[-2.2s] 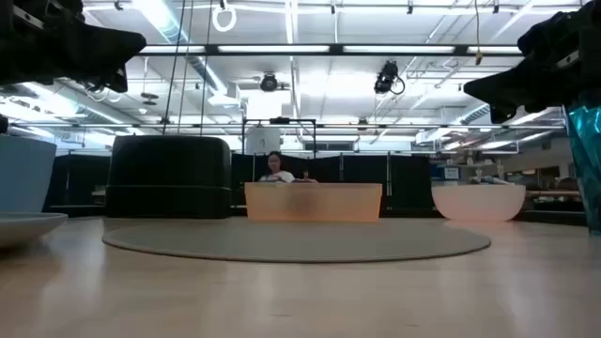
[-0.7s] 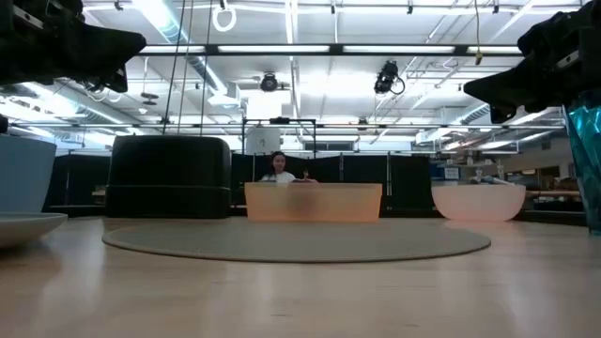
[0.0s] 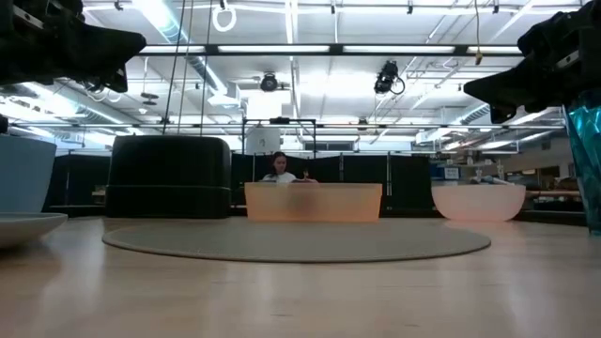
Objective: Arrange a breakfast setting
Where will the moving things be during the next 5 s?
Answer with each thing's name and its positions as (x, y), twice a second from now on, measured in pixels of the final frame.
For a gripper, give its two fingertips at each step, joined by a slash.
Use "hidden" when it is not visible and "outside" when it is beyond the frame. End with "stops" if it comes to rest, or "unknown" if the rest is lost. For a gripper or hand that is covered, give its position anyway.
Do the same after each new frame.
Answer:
pale pink bowl: (478, 202) (478, 202) (478, 202) (478, 202) (478, 202) (478, 201) (475, 192) (414, 143) (362, 134) (338, 163) (315, 192)
robot's left gripper: (145, 42)/(142, 40) (145, 42)/(142, 40) (143, 31)/(140, 28) (142, 22)/(139, 19) (142, 23)/(139, 20) (142, 23)/(139, 20) (142, 23)/(139, 20) (140, 12)/(136, 9) (139, 12)/(136, 9) (139, 10)/(135, 7) (136, 6)/(133, 3)
robot's right gripper: (464, 89)/(463, 90) (463, 82)/(462, 84) (442, 82)/(443, 82) (434, 134)/(443, 135) (445, 191)/(458, 187) (450, 205)/(461, 202) (451, 200)/(452, 200) (396, 134)/(396, 134) (364, 122)/(362, 122) (344, 174)/(343, 174) (354, 193)/(352, 192)

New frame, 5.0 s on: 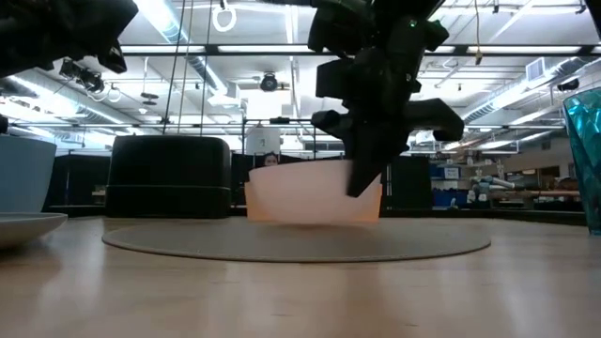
grey plate: (11, 228) (11, 228) (11, 228) (11, 228) (11, 228) (11, 228) (11, 228) (18, 221) (32, 209) (73, 182) (119, 155)
robot's left gripper: (136, 6)/(133, 3) (135, 4)/(132, 1) outside outside outside outside outside outside outside outside outside
robot's right gripper: (354, 193)/(352, 192) (351, 193)/(343, 191) (343, 125)/(327, 124) (354, 60)/(342, 63) (360, 2)/(346, 18) outside outside/(410, 2) outside/(408, 11) outside/(411, 5) outside (467, 55)/(437, 60)

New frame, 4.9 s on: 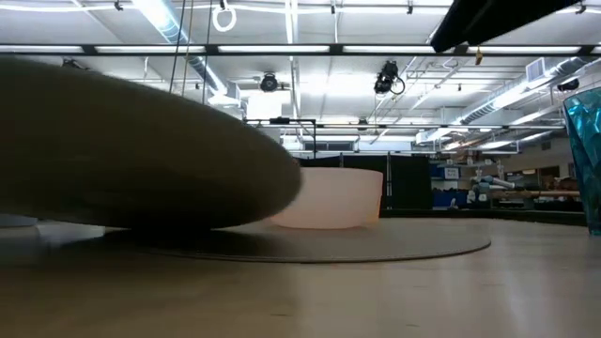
grey plate: (117, 148) (126, 182) (135, 215) (141, 235) stops
bagel half: hidden hidden hidden hidden hidden hidden hidden hidden (177, 140) (206, 71) (172, 91)
robot's left gripper: outside outside (39, 66)/outside (200, 65)/(198, 62) (188, 79)/(189, 78) (173, 123)/(170, 124) (168, 134)/(166, 134) (168, 144)/(166, 144) (175, 124)/(175, 124) (195, 59)/(195, 58) (170, 89)/(169, 85)
robot's right gripper: (466, 44)/(436, 51) (488, 68)/(454, 75) (419, 85)/(403, 81) (339, 111)/(342, 107) (345, 108)/(342, 107) (367, 101)/(356, 107) (375, 100)/(364, 106) (375, 101)/(364, 107) (372, 101)/(362, 101) (366, 101)/(359, 101) (371, 94)/(362, 97)

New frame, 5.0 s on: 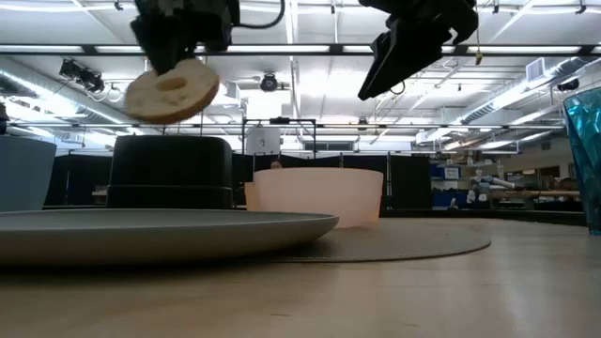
bagel half: (172, 91) (175, 154) (146, 194) (145, 214) stops
robot's left gripper: (170, 89)/(169, 85) (165, 145)/(163, 140) (150, 195)/(145, 188) (152, 151)/(139, 135) (247, 57)/(238, 46) (247, 81)/(245, 76) (245, 82)/(245, 78) (244, 86)/(244, 82) (241, 86)/(241, 82) (219, 51)/(219, 45) (213, 25)/(209, 16)
robot's right gripper: (371, 94)/(362, 97) (367, 68)/(356, 76) (354, 73)/(344, 81) (317, 87)/(324, 88) (301, 125)/(309, 125) (297, 166)/(303, 166) (297, 178)/(301, 178) (298, 175)/(299, 175) (297, 154)/(297, 154) (266, 98)/(266, 98) (234, 127)/(235, 127)

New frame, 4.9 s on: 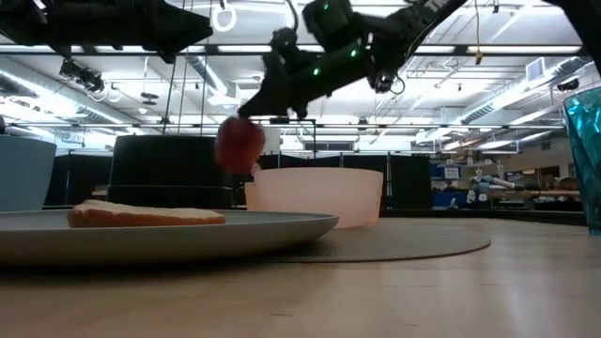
red apple: (239, 146) (232, 189) stops
robot's left gripper: (213, 27)/(210, 20) (212, 23)/(208, 14) (213, 32)/(208, 24) (212, 39)/(208, 31) (216, 19)/(210, 10) (251, 32)/(246, 26) (265, 60)/(260, 54) (265, 60)/(260, 55) (265, 54)/(262, 48) stops
robot's right gripper: (240, 111)/(240, 112) (227, 155)/(228, 156) (225, 155)/(229, 156) (231, 109)/(237, 112) (358, 61)/(355, 70) (517, 29)/(507, 45) outside outside outside outside outside

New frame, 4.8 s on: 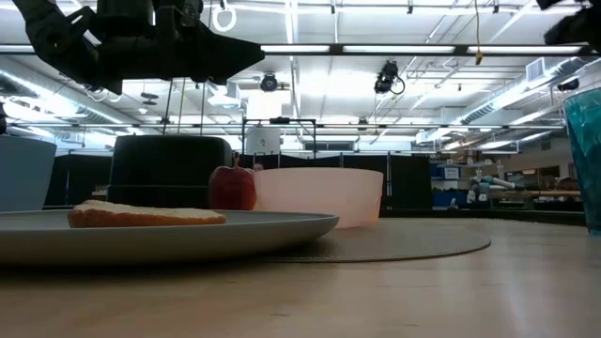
translucent teal cup: (593, 160) (593, 160) (590, 160) (559, 156) (491, 158) (451, 173) (445, 177) (441, 179) stops
robot's left gripper: (265, 53)/(262, 48) (265, 53)/(262, 48) (265, 53)/(261, 46) (265, 63)/(263, 57) (265, 66)/(263, 60) stops
robot's right gripper: outside outside outside (577, 118)/(578, 119) (468, 129)/(469, 129) (447, 154)/(447, 154) (445, 153)/(445, 153) (445, 156)/(443, 157) (434, 126)/(435, 127) (454, 93)/(468, 98) (449, 123)/(469, 131)

